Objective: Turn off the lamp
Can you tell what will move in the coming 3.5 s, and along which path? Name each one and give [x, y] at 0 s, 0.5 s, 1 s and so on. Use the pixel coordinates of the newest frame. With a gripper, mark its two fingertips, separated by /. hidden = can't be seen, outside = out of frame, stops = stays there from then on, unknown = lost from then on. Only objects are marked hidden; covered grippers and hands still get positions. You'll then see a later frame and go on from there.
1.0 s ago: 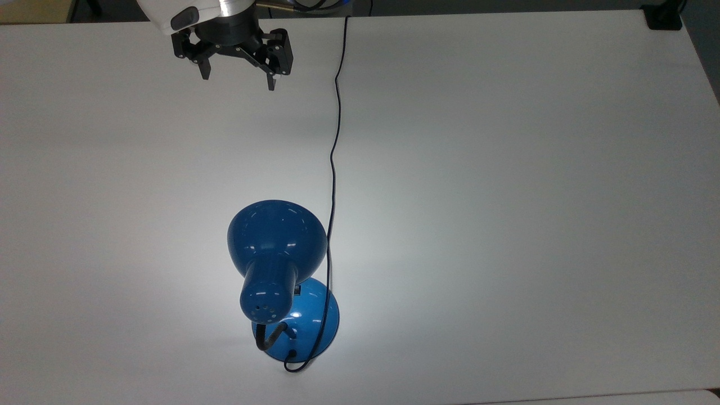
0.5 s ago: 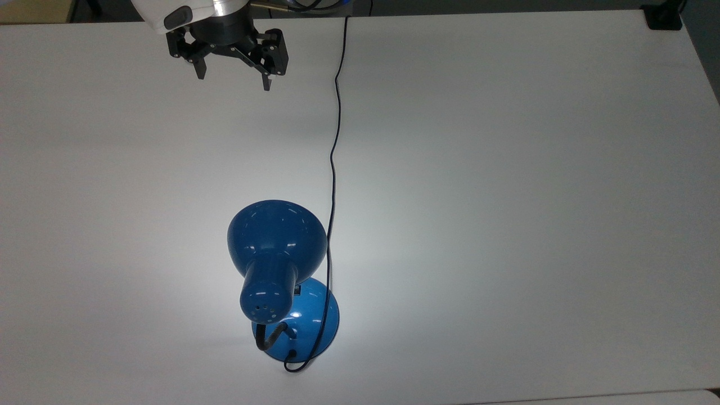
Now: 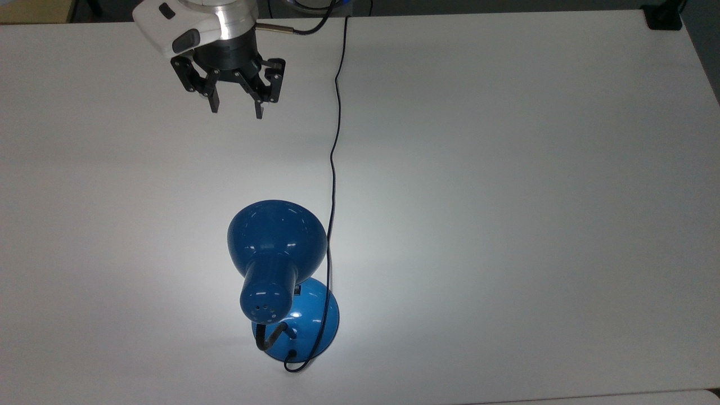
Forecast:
black two-finger gripper: [215, 110]/[259, 117] [253, 185]/[261, 185] [261, 225]/[267, 227] [279, 261]/[284, 262] [289, 286]/[295, 287] [295, 289]/[301, 290] [295, 283]/[301, 284] [286, 220]/[294, 221]

